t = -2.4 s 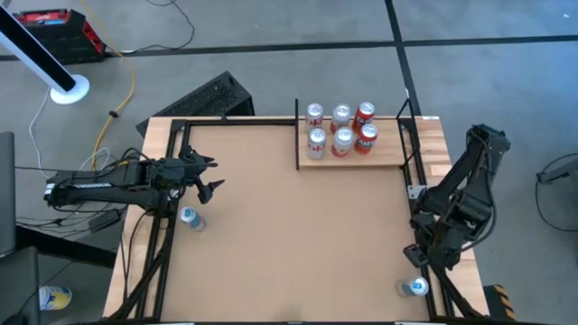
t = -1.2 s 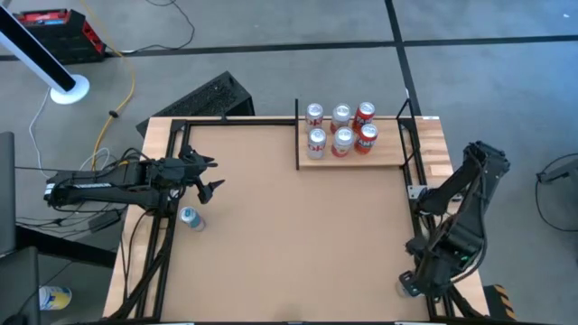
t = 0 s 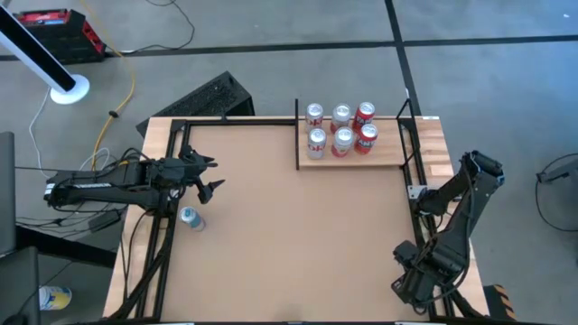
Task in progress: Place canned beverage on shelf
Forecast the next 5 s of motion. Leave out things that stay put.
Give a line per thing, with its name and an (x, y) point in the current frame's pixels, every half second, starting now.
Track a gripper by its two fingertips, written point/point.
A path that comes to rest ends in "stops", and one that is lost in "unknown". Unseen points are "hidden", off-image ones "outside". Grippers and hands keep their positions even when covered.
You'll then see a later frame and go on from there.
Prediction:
slim blue and silver can: hidden hidden hidden hidden hidden hidden hidden hidden (396, 264) (376, 223) (371, 177)
robot's right gripper: (414, 287)/(429, 276) (414, 292)/(428, 280) (414, 294)/(428, 282) (412, 293)/(427, 282) (415, 295)/(430, 283) (415, 292)/(429, 280) (411, 294)/(425, 281) (409, 291)/(420, 278) (403, 271)/(414, 259) (386, 225)/(395, 213) (376, 180)/(386, 170)

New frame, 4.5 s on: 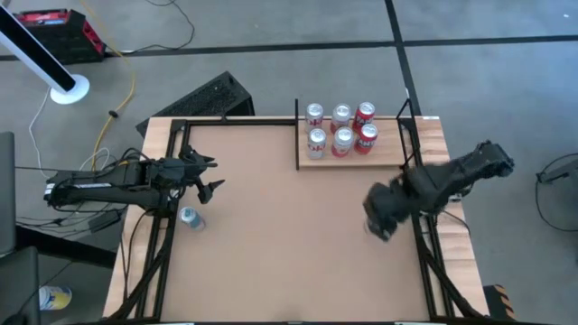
slim blue and silver can: (376, 223) (371, 177) (382, 153) (392, 144) (394, 147) (394, 148) (393, 148) (393, 148) hidden hidden hidden
robot's right gripper: (386, 225)/(395, 213) (376, 180)/(386, 170) (389, 154)/(400, 146) (397, 147)/(409, 138) (396, 148)/(407, 139) (395, 148)/(407, 138) (393, 148)/(407, 136) (384, 140)/(399, 130) (384, 169)/(394, 159) (400, 156)/(400, 156) (402, 146)/(402, 146)

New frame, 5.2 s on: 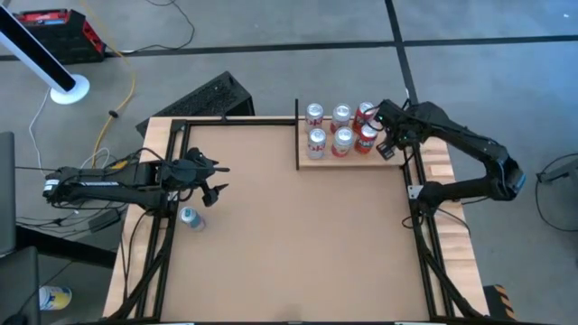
robot's right gripper: (401, 142)/(401, 142) (401, 141)/(401, 141) (395, 139)/(395, 139) (394, 140)/(394, 140) (399, 141)/(399, 141) (398, 131)/(398, 131) (393, 133)/(394, 132) (395, 124)/(395, 124) (394, 119)/(394, 119) (393, 116)/(393, 116) (391, 123)/(391, 122)

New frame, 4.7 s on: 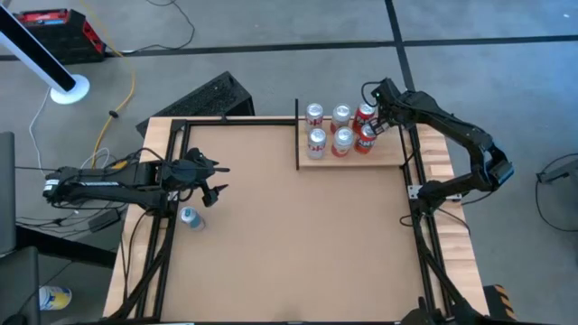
slim blue and silver can: (192, 218) (192, 218) (192, 218) (192, 218) (192, 218) (192, 218) (192, 218) (194, 218) (210, 220) (225, 221) (249, 222)
robot's left gripper: (220, 163)/(229, 184) (221, 165)/(229, 186) (225, 177)/(228, 198) (196, 187)/(205, 205) (191, 200)/(208, 216) (186, 202)/(202, 219) (184, 207)/(200, 223) (189, 211)/(204, 228) (190, 215)/(201, 227) (203, 214)/(210, 225) (254, 209)/(256, 222)
robot's right gripper: (393, 116)/(393, 116) (387, 133)/(387, 133) (347, 189)/(348, 188) (339, 205)/(339, 204) (338, 203)/(338, 203) stops

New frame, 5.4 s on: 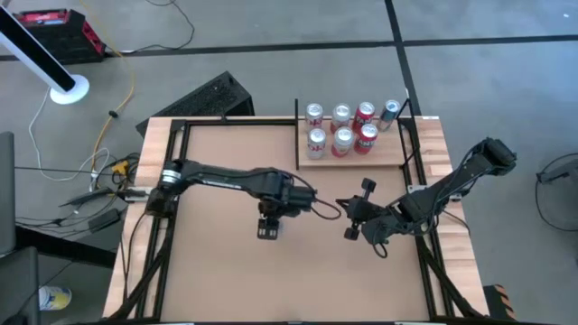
robot's left gripper: (272, 210)/(270, 224) (272, 213)/(269, 228) (273, 205)/(270, 222) (274, 207)/(272, 224) (275, 205)/(273, 224) (266, 198)/(266, 220) (258, 193)/(261, 216) (254, 200)/(264, 217) (264, 200)/(276, 213) (271, 204)/(282, 218) (271, 204)/(282, 219)

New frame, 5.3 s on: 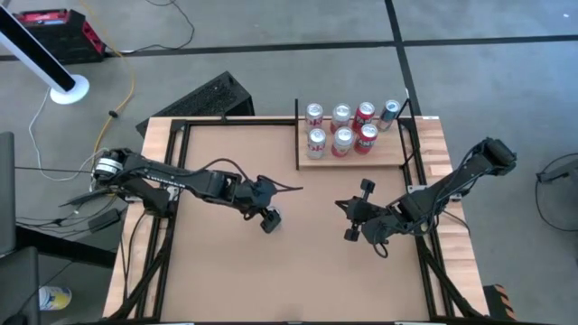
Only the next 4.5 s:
slim blue and silver can: (273, 218) (273, 218) (273, 218) (273, 218) (281, 215) (305, 208) (337, 201) stops
robot's left gripper: (271, 203)/(282, 218) (272, 206)/(282, 222) (270, 204)/(280, 220) (270, 205)/(279, 219) (276, 205)/(282, 216) (307, 198)/(310, 212) (340, 191)/(339, 205) (336, 188)/(334, 202) (336, 186)/(334, 202) (327, 187)/(325, 203)
robot's right gripper: (336, 202)/(336, 201) (336, 202)/(336, 201) (336, 201)/(336, 200) (336, 201)/(336, 200) (336, 201)/(336, 200) (345, 200)/(345, 200) (356, 197)/(356, 196) stops

